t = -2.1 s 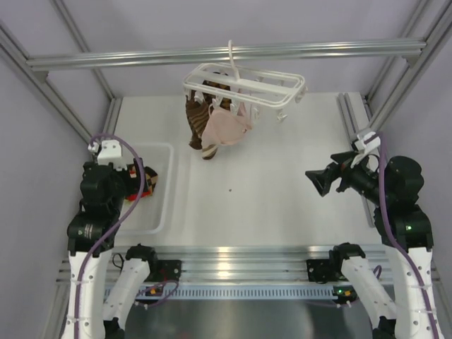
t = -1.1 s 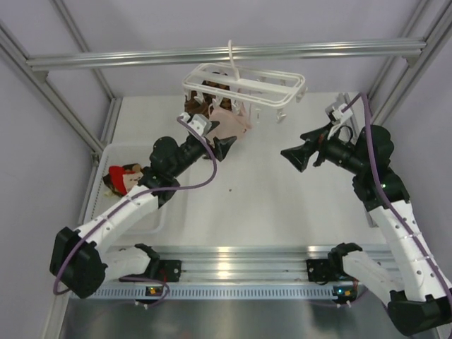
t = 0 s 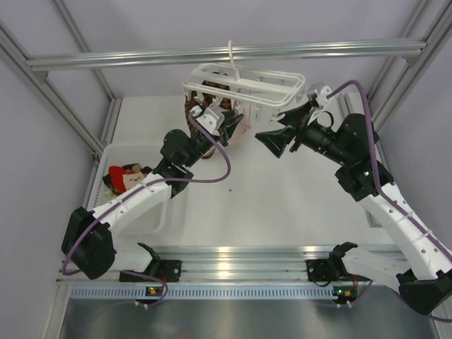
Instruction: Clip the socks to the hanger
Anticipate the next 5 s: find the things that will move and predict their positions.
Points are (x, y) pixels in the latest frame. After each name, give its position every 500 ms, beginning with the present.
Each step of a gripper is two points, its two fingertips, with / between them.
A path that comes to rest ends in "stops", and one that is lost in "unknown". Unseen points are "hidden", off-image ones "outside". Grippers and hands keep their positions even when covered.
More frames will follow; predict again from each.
robot's left gripper: (240, 111)/(242, 114) (239, 111)/(242, 114) (238, 111)/(241, 114) (238, 115)/(241, 117) (236, 115)/(239, 118) (241, 113)/(243, 116) (244, 114)/(247, 117) (244, 114)/(247, 117) (244, 113)/(246, 116) (243, 113)/(248, 118) (251, 127)/(253, 129)
robot's right gripper: (256, 134)/(272, 116) (239, 116)/(254, 106) (248, 120)/(257, 114) (235, 125)/(244, 119) (232, 121)/(246, 116) (239, 105)/(253, 102) (240, 101)/(252, 99) (238, 102)/(252, 99) (239, 102)/(250, 100) (241, 101)/(252, 99) (240, 106)/(250, 104)

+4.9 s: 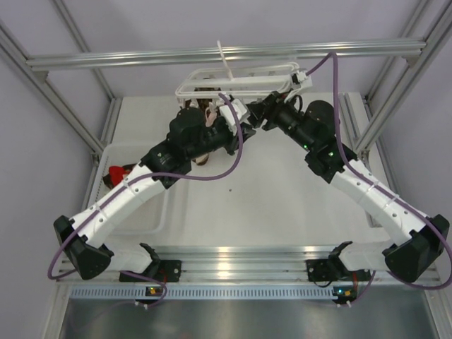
white clip hanger: (237, 83) (236, 84) (234, 86) (234, 87) (233, 88) (230, 86) (225, 87) (222, 86) (226, 85) (232, 84) (234, 83)
robot's left gripper: (252, 128)/(255, 131) (239, 127)/(250, 139) (219, 114)/(235, 125) (220, 104)/(235, 113) (227, 107)/(231, 109) (228, 110)/(231, 112) (232, 110)/(235, 113) (235, 109)/(238, 112) (238, 109)/(241, 112) (238, 108)/(244, 116) (219, 120)/(230, 129)
robot's right gripper: (240, 106)/(251, 103) (241, 107)/(251, 105) (251, 119)/(269, 113) (254, 157)/(266, 142) (239, 149)/(248, 133) (223, 123)/(233, 116) (231, 114)/(245, 110) (229, 107)/(241, 105) (229, 102)/(236, 101) (232, 100)/(238, 99) (236, 99)/(240, 99)

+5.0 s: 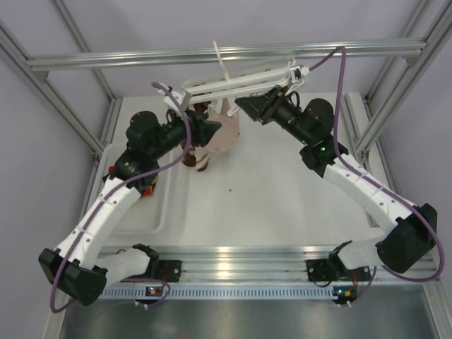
red and beige sock: (131, 184) (131, 184) (131, 184) (131, 184) (131, 184) (126, 170) (135, 180) (142, 196) stops
red and beige sock: (126, 181) (126, 181) (126, 181) (126, 181) (129, 184) (125, 174) (136, 187) (142, 200) stops
robot's left gripper: (209, 116)/(221, 123) (157, 133)/(175, 135) (120, 171)/(136, 167) (125, 181)/(139, 178) (132, 181)/(136, 181) (123, 160)/(123, 160) (120, 157)/(120, 157) (133, 181)/(137, 182) (135, 173)/(142, 175) (140, 194)/(148, 197) (142, 193)/(142, 193)

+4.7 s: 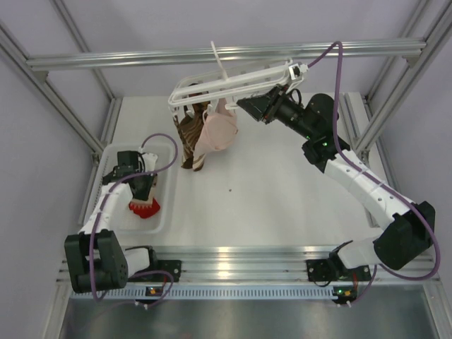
white clip hanger: (231, 84) (231, 84) (231, 84) (231, 84) (232, 83) (234, 83) (236, 83) (236, 83) (234, 83) (233, 83) (249, 83)
red and beige sock: (143, 198) (145, 195) (168, 173) (196, 157) (223, 148) (222, 141) (218, 138) (182, 163) (143, 199) (146, 211) (146, 211)
red and beige sock: (143, 201) (143, 201) (142, 197) (141, 196) stops
robot's left gripper: (139, 195)/(146, 196) (143, 188)/(143, 188) (161, 163)/(161, 163) (213, 152)/(213, 152) (220, 135)/(220, 135) (219, 131)/(219, 131) (218, 120)/(218, 120) (153, 140)/(153, 140) (130, 186)/(134, 187) (174, 126)/(190, 138) (228, 113)/(243, 125)
robot's right gripper: (239, 101)/(242, 100) (239, 101)/(242, 100) (239, 102)/(243, 101) (239, 102)/(242, 101) (244, 101)/(248, 99) (245, 102)/(249, 100) (250, 102)/(253, 100) (253, 101)/(254, 100) (251, 106)/(260, 100) (256, 118)/(266, 110) (263, 128)/(276, 117)

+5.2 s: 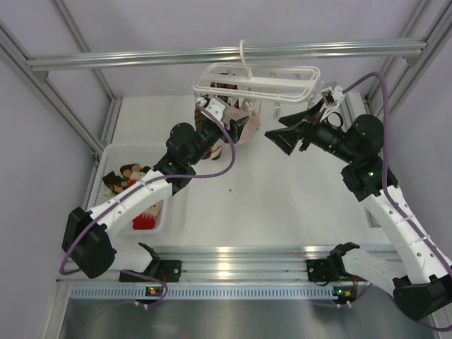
robot's left gripper: (231, 105)/(248, 116) (246, 105)/(259, 116) (253, 102)/(261, 109) (260, 107)/(262, 109) (260, 107)/(263, 110) (260, 108)/(263, 111) (260, 109)/(262, 112) (259, 109)/(262, 112) (252, 112)/(259, 120) (168, 126)/(182, 129) (128, 174)/(142, 175)
robot's right gripper: (266, 131)/(280, 119) (266, 130)/(277, 121) (273, 135)/(287, 128) (264, 132)/(274, 123) (255, 117)/(269, 107) (258, 111)/(272, 103) (254, 107)/(266, 99) (253, 103)/(259, 99) (258, 98)/(259, 98) stops

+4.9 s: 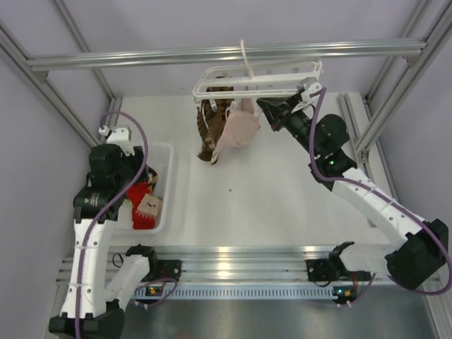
red and beige sock: (146, 211) (146, 211) (147, 209) (147, 206) (155, 193) (202, 167) (235, 145) (243, 134) (245, 133) (246, 131) (247, 129)
robot's left gripper: (132, 168)/(147, 167) (139, 203)/(149, 205) (144, 209)/(153, 212) (148, 204)/(148, 204) (146, 178)/(146, 178) (181, 150)/(181, 150) (231, 142)/(231, 142) (238, 131)/(238, 131) (242, 128)/(242, 128) (247, 123)/(247, 123) (248, 122)/(248, 122)

